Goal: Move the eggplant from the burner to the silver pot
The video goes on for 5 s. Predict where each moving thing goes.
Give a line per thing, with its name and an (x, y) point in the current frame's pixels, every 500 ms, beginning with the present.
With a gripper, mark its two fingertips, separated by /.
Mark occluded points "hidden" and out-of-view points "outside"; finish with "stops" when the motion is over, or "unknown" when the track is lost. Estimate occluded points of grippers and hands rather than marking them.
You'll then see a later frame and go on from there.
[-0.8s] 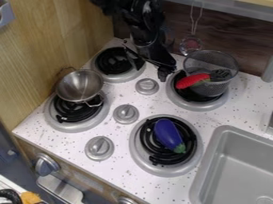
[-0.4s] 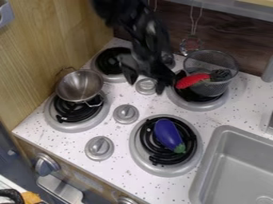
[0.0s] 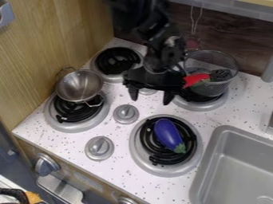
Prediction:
purple toy eggplant: (169, 135) (169, 135) (169, 135) (169, 134) (169, 129) (170, 124) (170, 118) (147, 92) (114, 73) (94, 72) (77, 79)
black robot gripper: (134, 101)/(165, 104) (153, 113)/(186, 110) (155, 127)/(186, 121) (152, 133)/(184, 126) (153, 130)/(183, 123) (153, 127)/(182, 120) (154, 124)/(181, 118) (130, 95)/(158, 91) (100, 75)/(126, 72) (82, 72)/(106, 72) (66, 77)/(89, 78)

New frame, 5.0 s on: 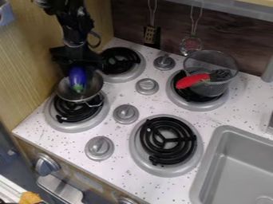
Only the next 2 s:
purple toy eggplant: (77, 79) (78, 82) (80, 86) stops
black robot gripper: (66, 77)/(89, 78) (66, 77)/(91, 78) (65, 77)/(94, 78) (83, 71)/(112, 76) (111, 79)/(141, 83)

